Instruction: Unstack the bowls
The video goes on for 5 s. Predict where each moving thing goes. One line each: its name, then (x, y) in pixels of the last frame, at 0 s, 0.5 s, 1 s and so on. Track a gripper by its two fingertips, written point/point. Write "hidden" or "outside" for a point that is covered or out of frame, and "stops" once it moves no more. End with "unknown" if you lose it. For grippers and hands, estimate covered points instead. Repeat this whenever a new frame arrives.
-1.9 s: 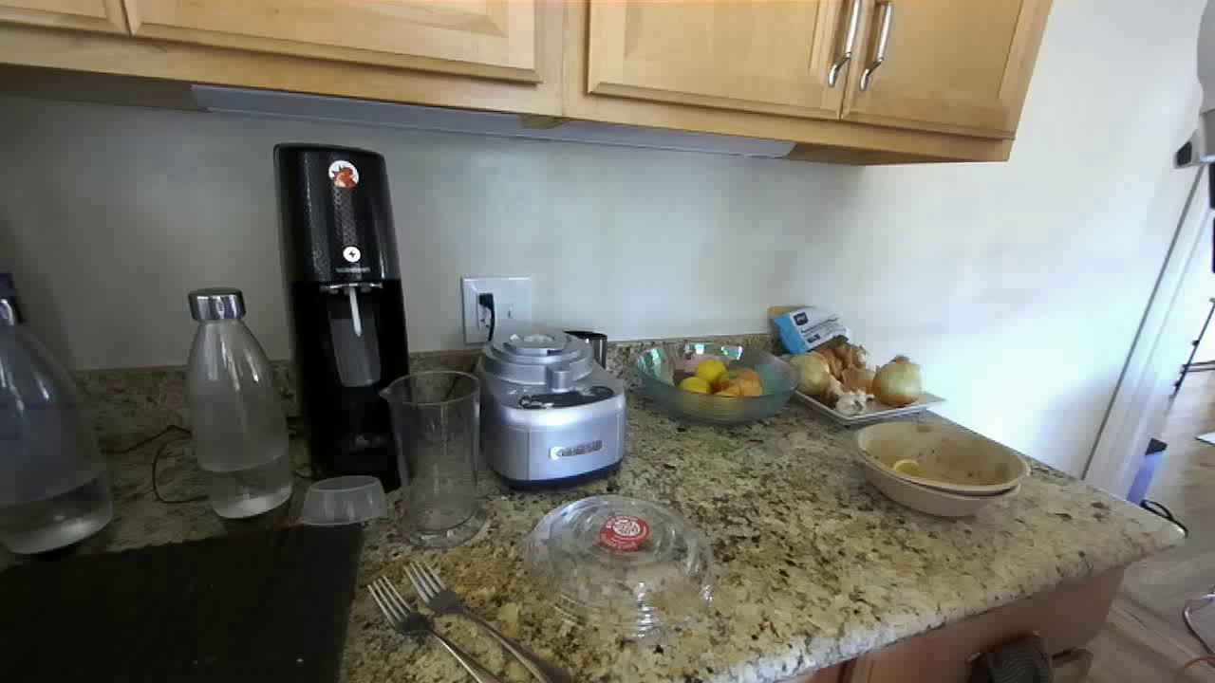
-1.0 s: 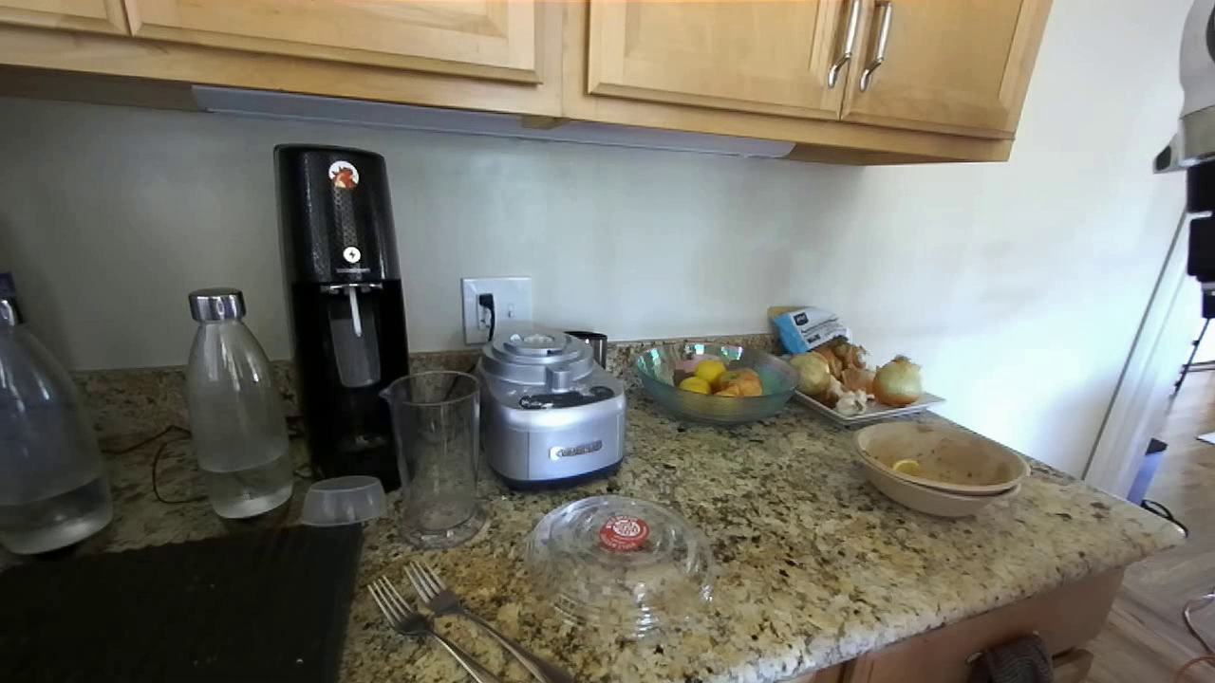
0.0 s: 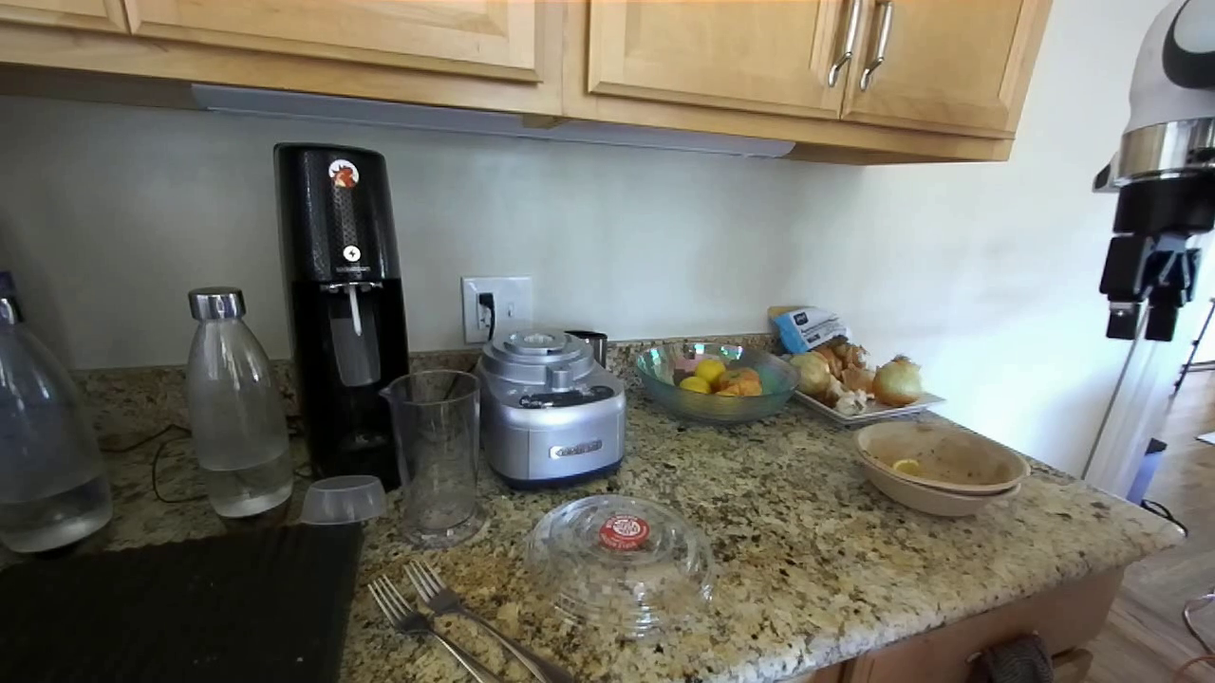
gripper: (1155, 340)/(1121, 339) (1114, 371)/(1058, 361) (1113, 393)/(1051, 384) (1087, 401)/(1015, 388) (1064, 448)/(984, 430) (1066, 478)/(982, 457) (1032, 485)/(977, 465) (1006, 483)/(991, 477) (1013, 467)/(970, 449) (1039, 455)/(961, 421) (1032, 463)/(957, 424)

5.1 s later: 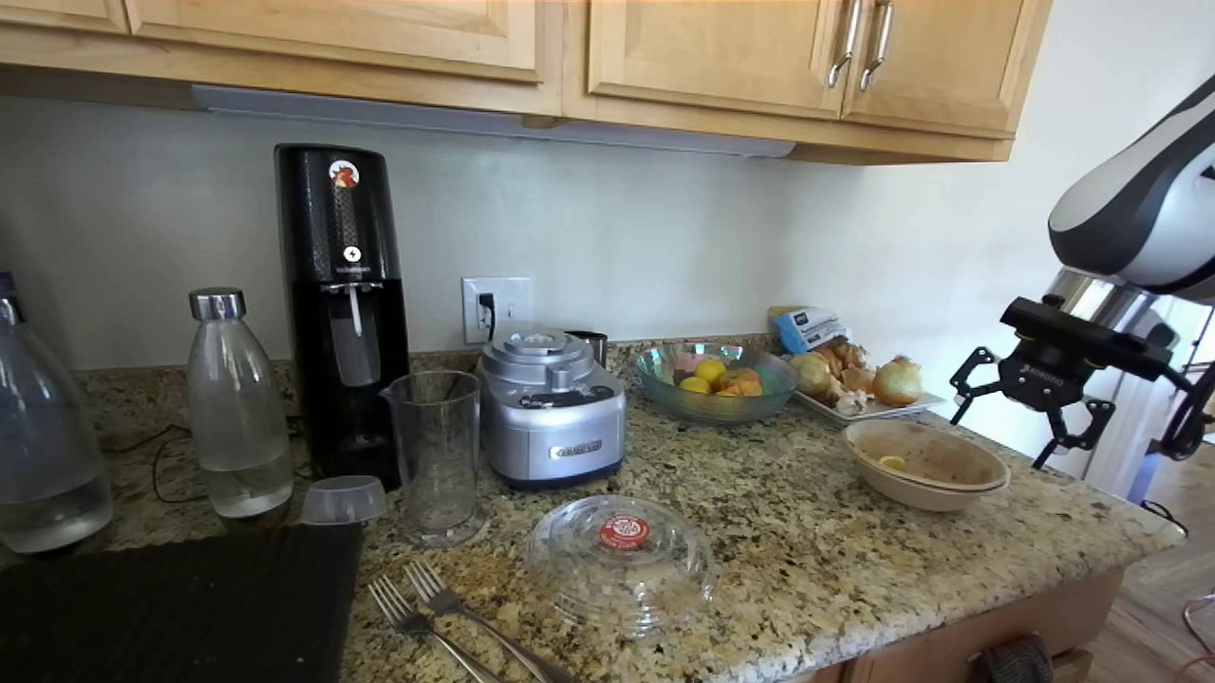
tan paper bowl with lemon wedge: (926, 459) (926, 459) (926, 459) (926, 459) (912, 455) (901, 450) (899, 446) (905, 436) (910, 438) (916, 450) (922, 462)
empty tan paper bowl: (926, 471) (926, 471) (926, 471) (926, 471) (913, 467) (903, 464) (900, 460) (903, 458) (910, 460) (916, 468) (922, 475)
gripper: (1032, 465)/(957, 426) (1034, 485)/(960, 446) (1025, 494)/(958, 455) (1010, 496)/(953, 461) (987, 489)/(964, 475) (977, 483)/(971, 480) (974, 471)/(970, 468) (987, 452)/(983, 449) (994, 450)/(989, 447) (997, 463)/(992, 460) (1012, 483)/(988, 470)

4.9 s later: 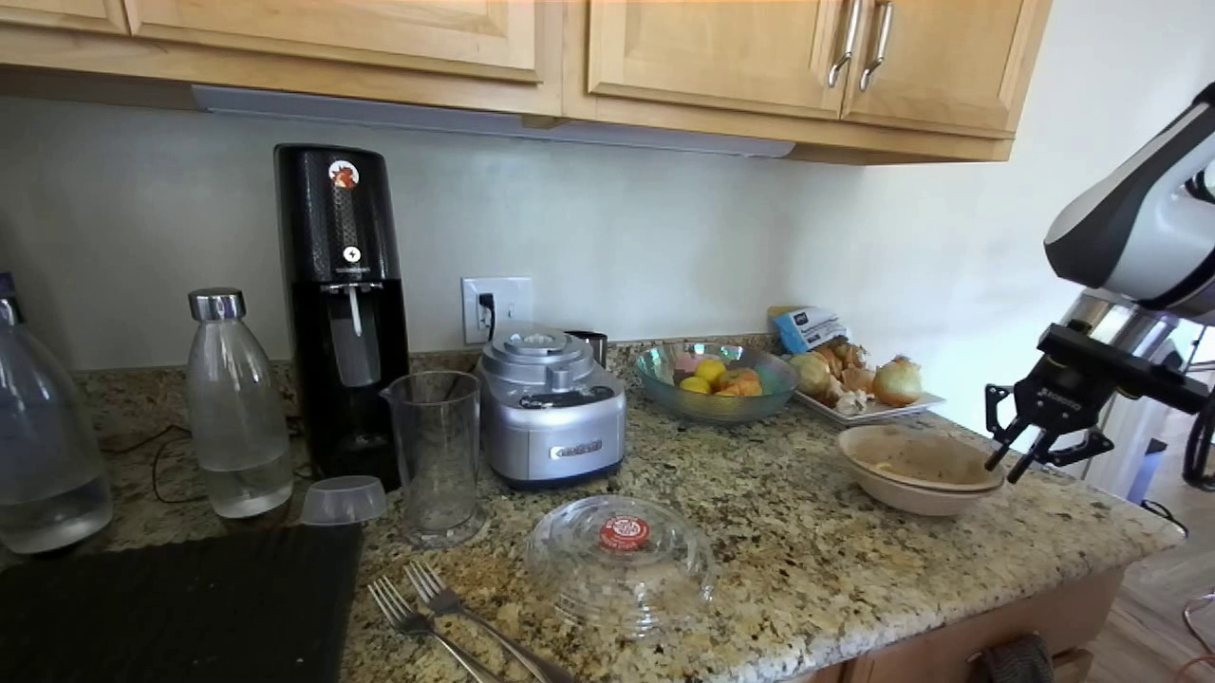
gripper: (1009, 481)/(990, 471) (1033, 488)/(976, 461) (1030, 488)/(976, 465) (1004, 483)/(983, 474) (1034, 492)/(975, 471) (1030, 495)/(981, 477) (1015, 498)/(984, 487) (997, 496)/(988, 492) (993, 492)/(986, 490) (995, 484)/(988, 481) (1007, 477)/(1000, 475)

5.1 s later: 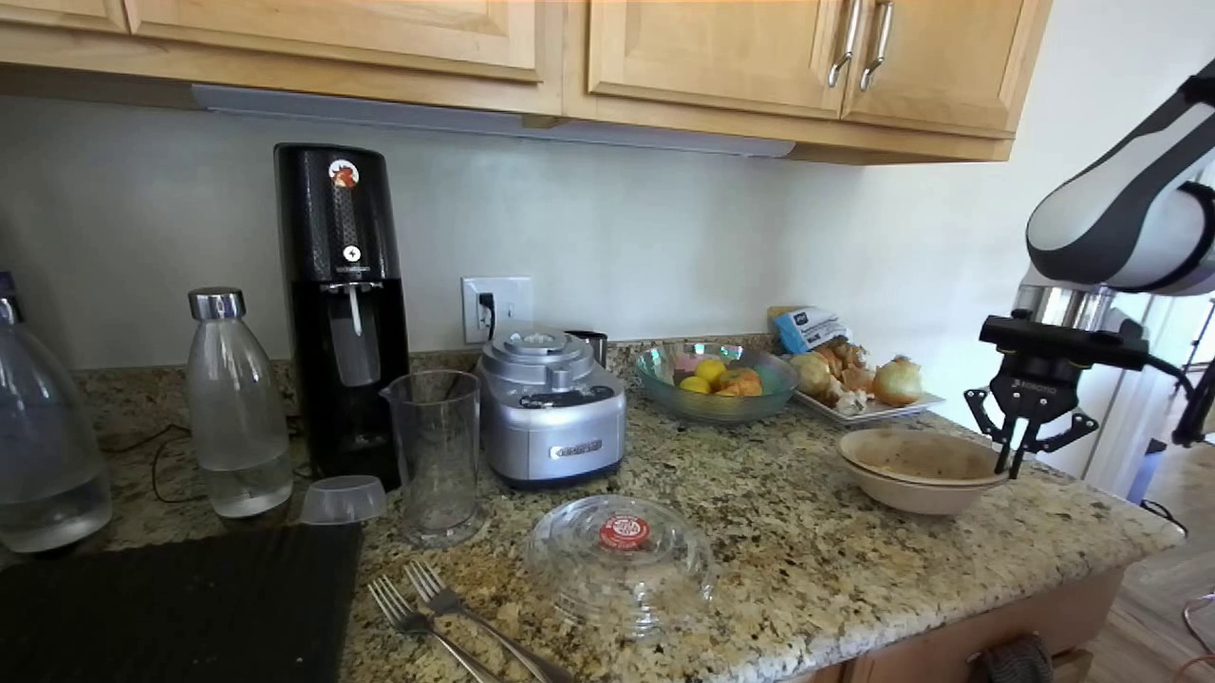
gripper: (1008, 477)/(999, 474) (1030, 481)/(981, 466) (1046, 478)/(961, 451) (1040, 487)/(961, 459) (1026, 494)/(972, 475) (1028, 501)/(974, 481) (1009, 503)/(994, 498) (1004, 501)/(998, 499) (1001, 493)/(996, 491) (996, 471)/(990, 469) (990, 459)/(985, 457)

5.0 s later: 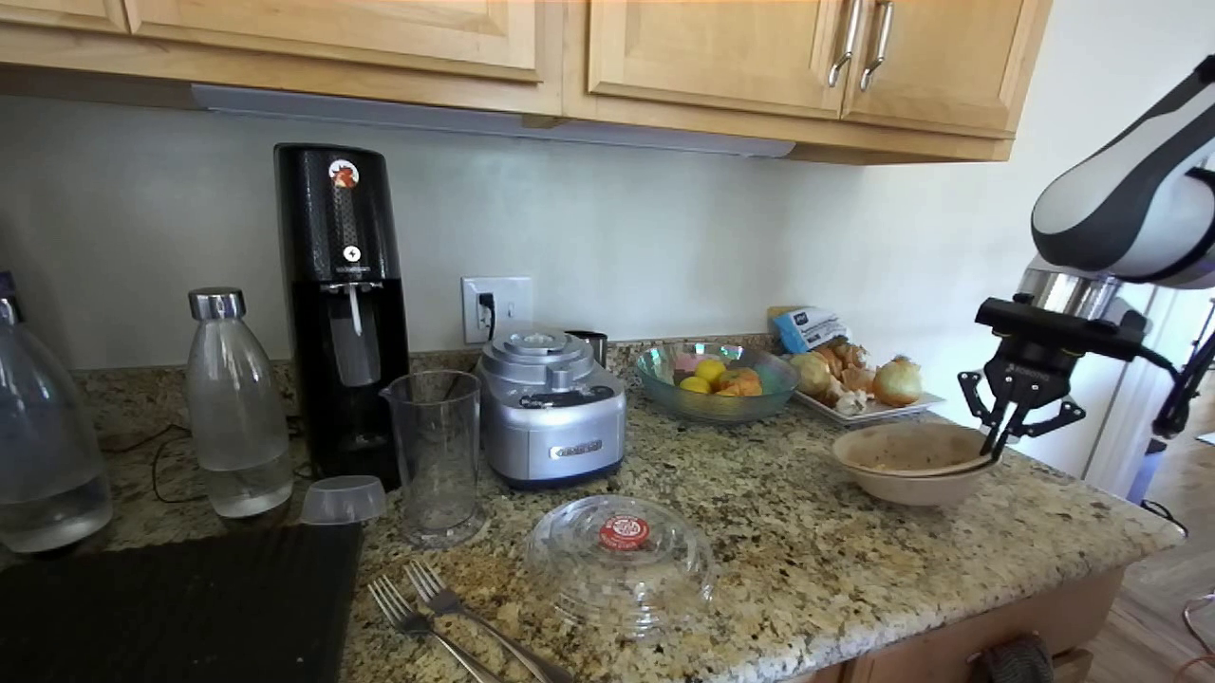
tan paper bowl with lemon wedge: (913, 455) (901, 442) (896, 415) (901, 396) (909, 379) (933, 379) (957, 379) (980, 389) (1000, 434) (992, 443) (985, 450)
gripper: (990, 459)/(985, 457) (978, 436)/(974, 434) (974, 403)/(971, 402) (978, 374)/(974, 372) (979, 370)/(977, 368) (979, 371)/(977, 370) (1006, 362)/(1004, 361) (1053, 383)/(1050, 382) (1070, 428)/(1068, 427) (1065, 445)/(1063, 444) (1059, 466)/(1057, 465)

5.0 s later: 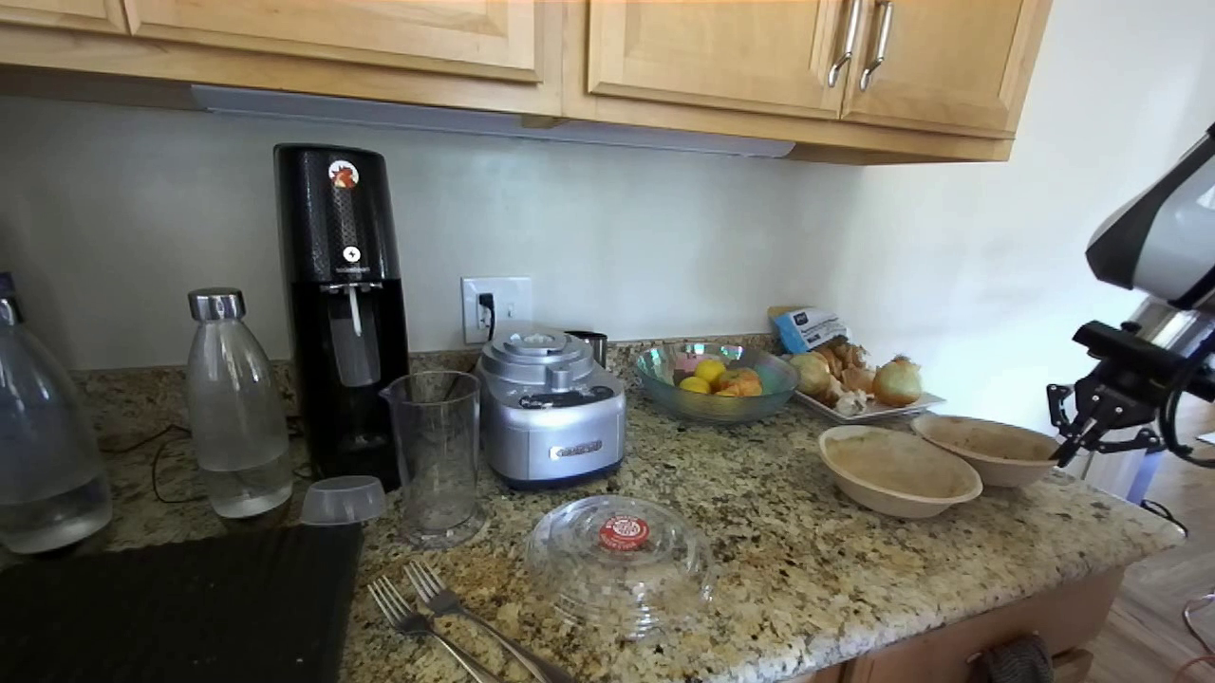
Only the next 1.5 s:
gripper: (1059, 466)/(1057, 465) (1056, 470)/(1040, 461) (1069, 455)/(1021, 428) (1111, 446)/(1034, 414)

